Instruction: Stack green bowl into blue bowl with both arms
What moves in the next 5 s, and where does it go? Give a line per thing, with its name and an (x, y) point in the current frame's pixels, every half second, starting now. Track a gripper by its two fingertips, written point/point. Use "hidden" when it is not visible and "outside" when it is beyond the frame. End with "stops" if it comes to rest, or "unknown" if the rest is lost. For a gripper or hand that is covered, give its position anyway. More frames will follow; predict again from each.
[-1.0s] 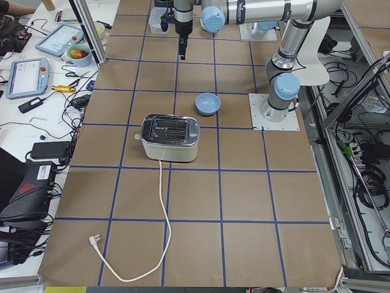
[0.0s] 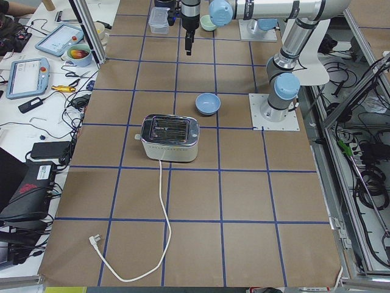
blue bowl: (208, 104) (208, 104) (208, 104) (202, 90) (194, 74) (192, 68) (190, 63) (188, 58) stops
green bowl: (210, 23) (210, 23) (210, 23) hidden hidden hidden hidden hidden hidden (189, 22) (186, 39)
left gripper: (189, 55)/(188, 51) (199, 76)/(199, 72) (208, 98)/(209, 93) (203, 86)/(203, 83) (193, 68)/(194, 66) (190, 60)/(191, 58) (188, 54)/(189, 51) (185, 48)/(187, 44) (181, 48)/(183, 45) (180, 52)/(181, 48) (176, 45)/(177, 41)
right gripper: outside outside outside outside outside outside outside (208, 18)/(208, 16) (201, 15)/(201, 13) (190, 17)/(190, 15) (187, 34)/(186, 32)

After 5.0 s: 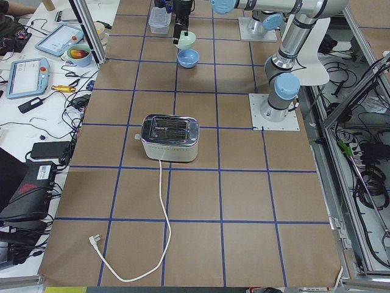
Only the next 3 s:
green bowl: (185, 40) (186, 46) (187, 51) (188, 56) stops
right gripper: (186, 35)/(186, 33) (187, 40)/(187, 37) (188, 44)/(187, 41) (188, 45)/(187, 41) (186, 36)/(185, 32) (184, 27)/(183, 24) (183, 22)/(182, 19)

